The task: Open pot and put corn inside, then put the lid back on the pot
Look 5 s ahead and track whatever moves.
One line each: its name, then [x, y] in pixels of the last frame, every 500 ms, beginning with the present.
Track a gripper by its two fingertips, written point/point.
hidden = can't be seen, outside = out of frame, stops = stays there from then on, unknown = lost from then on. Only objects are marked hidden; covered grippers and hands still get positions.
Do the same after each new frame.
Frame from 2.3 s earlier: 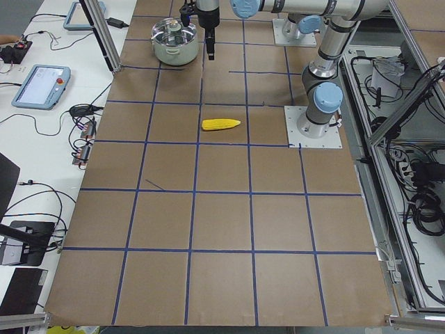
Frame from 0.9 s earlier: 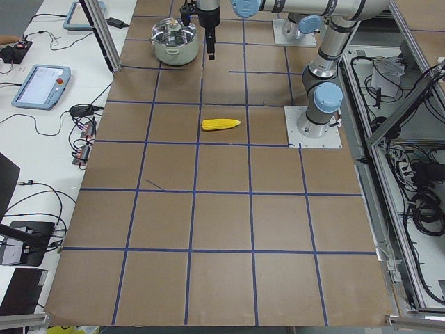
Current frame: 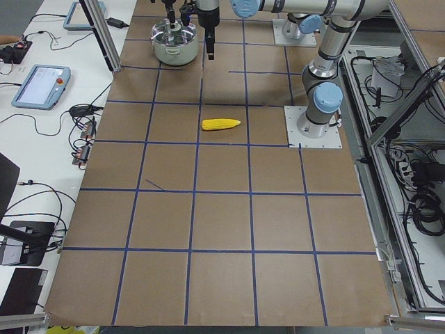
glass pot lid: [174, 31] [174, 31] [174, 31] [174, 29] [174, 29] hidden hidden [204, 0] stops
yellow corn cob: [220, 125] [220, 125] [220, 125] [220, 125] [220, 125] [220, 125] [220, 125] [220, 125] [220, 125] [218, 121] [212, 112]
robot's left gripper: [212, 60]/[211, 46] [212, 60]/[211, 46] [212, 60]/[211, 46] [212, 60]/[212, 46] [212, 60]/[212, 46] [213, 62]/[212, 48] [209, 91]/[209, 76] [210, 117]/[210, 102] [214, 131]/[214, 116] [215, 131]/[215, 121] [208, 118]/[208, 113]
robot's right gripper: [175, 29]/[172, 20] [173, 31]/[171, 22] [175, 30]/[173, 21] [177, 28]/[176, 23] [179, 14]/[178, 9] outside outside outside outside stops

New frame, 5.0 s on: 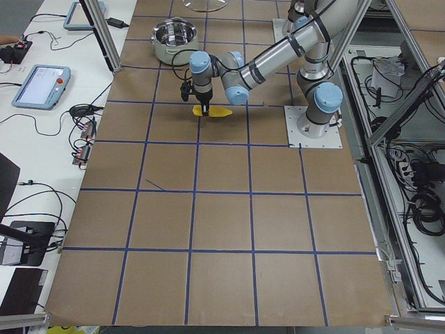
glass pot lid: [205, 1] [205, 1] [205, 1] hidden [205, 1] hidden hidden hidden [179, 24] [177, 26] [175, 29]
yellow corn cob: [212, 111] [192, 73] [175, 42] [169, 31] [170, 34] [172, 37] [171, 40] stops
robot's left gripper: [207, 117]/[207, 112] [187, 79]/[188, 75] [168, 45]/[169, 41] [165, 34]/[166, 30] [167, 37]/[168, 34] [165, 40]/[168, 30] [162, 41]/[166, 28] [174, 54]/[177, 39] [195, 52]/[198, 39] [207, 50]/[210, 36] [205, 58]/[208, 44]
robot's right gripper: outside outside outside outside outside outside outside outside [188, 14]/[186, 9] [180, 21]/[178, 16] [178, 24]/[176, 19]

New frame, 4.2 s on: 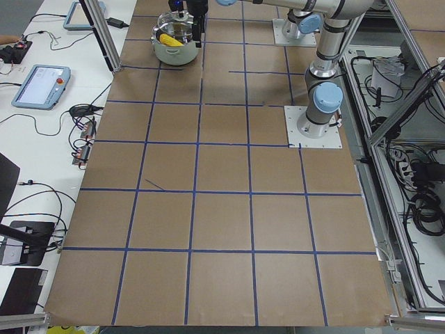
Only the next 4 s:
robot's left gripper: [199, 48]/[202, 35] [208, 55]/[211, 41] [205, 57]/[208, 43] [209, 54]/[212, 40] stops
robot's right gripper: [184, 18]/[182, 13] [179, 23]/[177, 18] [178, 25]/[176, 20] [178, 26]/[176, 21] [177, 26]/[175, 22] [177, 26]/[175, 22] [174, 27]/[171, 17] [178, 14]/[175, 4] outside

